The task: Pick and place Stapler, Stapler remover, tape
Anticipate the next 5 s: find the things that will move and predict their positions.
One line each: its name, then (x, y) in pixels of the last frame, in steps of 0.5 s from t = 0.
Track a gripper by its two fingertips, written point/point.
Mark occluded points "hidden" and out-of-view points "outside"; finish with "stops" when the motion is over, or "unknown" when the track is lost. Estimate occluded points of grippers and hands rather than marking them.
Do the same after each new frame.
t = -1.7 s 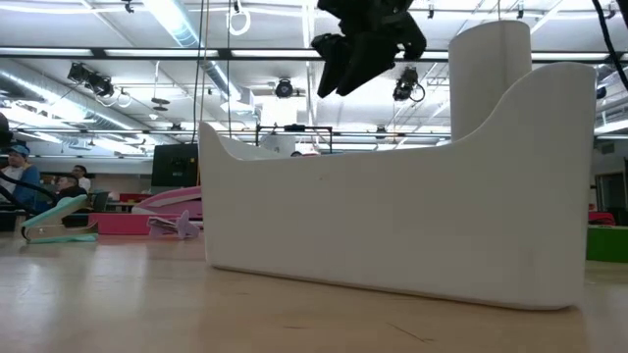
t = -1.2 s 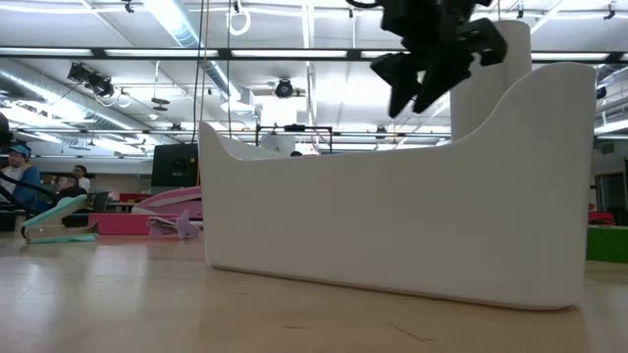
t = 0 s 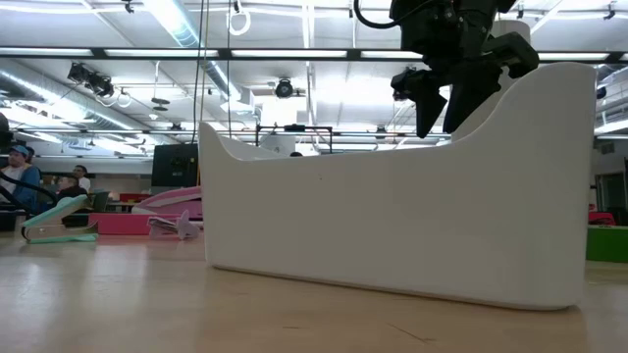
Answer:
green tape roll: (606, 244) (606, 244) (606, 244) (606, 244) (606, 244) (606, 244) (606, 244) (606, 244) (606, 243) (581, 209) (498, 161)
robot's right gripper: (446, 136)/(422, 139) (446, 136)/(422, 139) (447, 137)/(424, 140) (516, 166)/(473, 170) (552, 198)/(492, 198) (560, 237)/(500, 228) (574, 250)/(515, 242) (559, 247)/(522, 244) (554, 246)/(531, 244) (516, 216)/(500, 216) (423, 141)/(414, 143)

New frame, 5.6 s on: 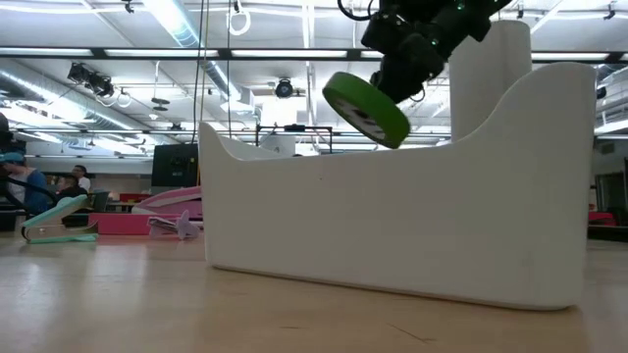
green tape roll: (366, 110) (350, 106) (339, 107) (334, 141) (332, 151) (335, 159) hidden hidden hidden hidden hidden
robot's right gripper: (358, 114)/(356, 116) (350, 114)/(350, 115) (349, 105)/(352, 105) (344, 140)/(348, 139) (346, 149)/(351, 148) (341, 148)/(349, 147) (342, 152)/(351, 151) (356, 137)/(363, 137) (413, 157)/(412, 157) (449, 168)/(445, 168) (463, 170)/(458, 170)

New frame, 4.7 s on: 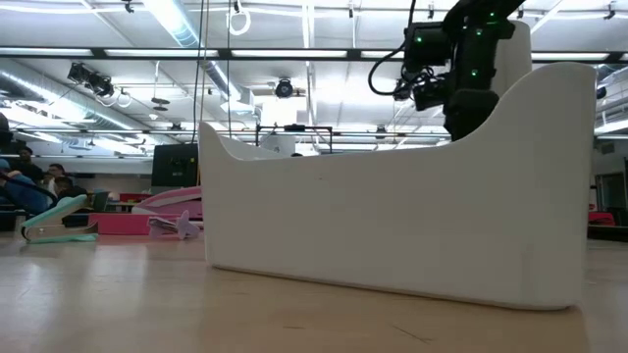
robot's right gripper: (459, 170)/(457, 171) (486, 177)/(475, 176) (500, 181)/(484, 177) (506, 177)/(489, 171) (498, 185)/(479, 178) (519, 217)/(491, 204) (503, 220)/(480, 209) (508, 225)/(489, 215) (504, 223)/(492, 217) stops

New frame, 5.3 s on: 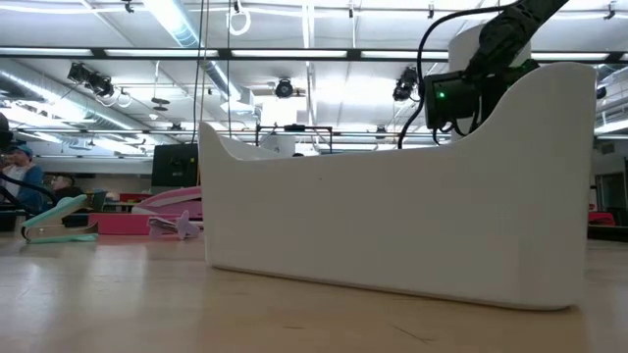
robot's right gripper: (498, 216)/(494, 214) (481, 206)/(480, 206) (509, 215)/(501, 212) (500, 220)/(486, 213) (500, 224)/(489, 218) (498, 227)/(488, 222) (510, 233)/(499, 227) (498, 225)/(488, 219) (501, 229)/(491, 224) (504, 232)/(494, 226) (500, 229)/(496, 226)

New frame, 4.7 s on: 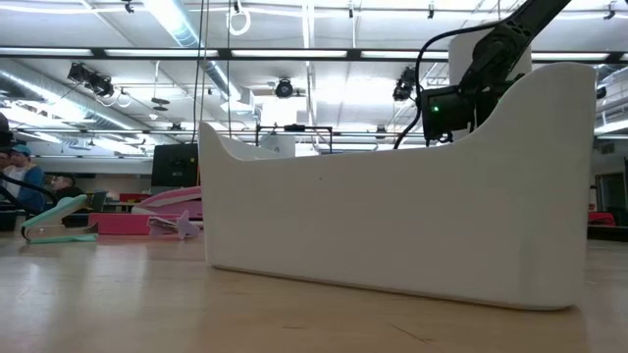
gray-blue staple remover: hidden hidden hidden hidden hidden hidden hidden hidden (359, 60) (338, 54) (318, 48)
robot's right gripper: (503, 232)/(494, 226) (499, 228)/(497, 227) (498, 228)/(498, 228) (493, 219)/(493, 219) (454, 182)/(454, 182) (426, 155)/(426, 155) (423, 135)/(423, 135) (421, 101)/(421, 101) (375, 35)/(375, 35) (348, 28)/(348, 28) (340, 37)/(340, 37)

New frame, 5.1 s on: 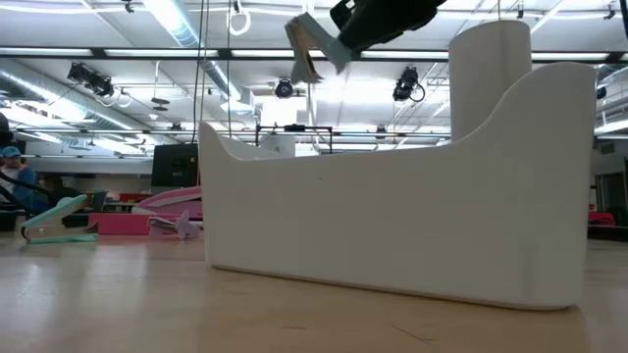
gray-blue staple remover: (314, 47) (316, 66) hidden hidden hidden hidden hidden hidden hidden hidden hidden
robot's right gripper: (347, 42)/(347, 42) (353, 61)/(353, 61) (359, 63)/(345, 71) (365, 43)/(338, 61) (455, 47)/(426, 62) (568, 78)/(529, 100) outside outside outside outside outside

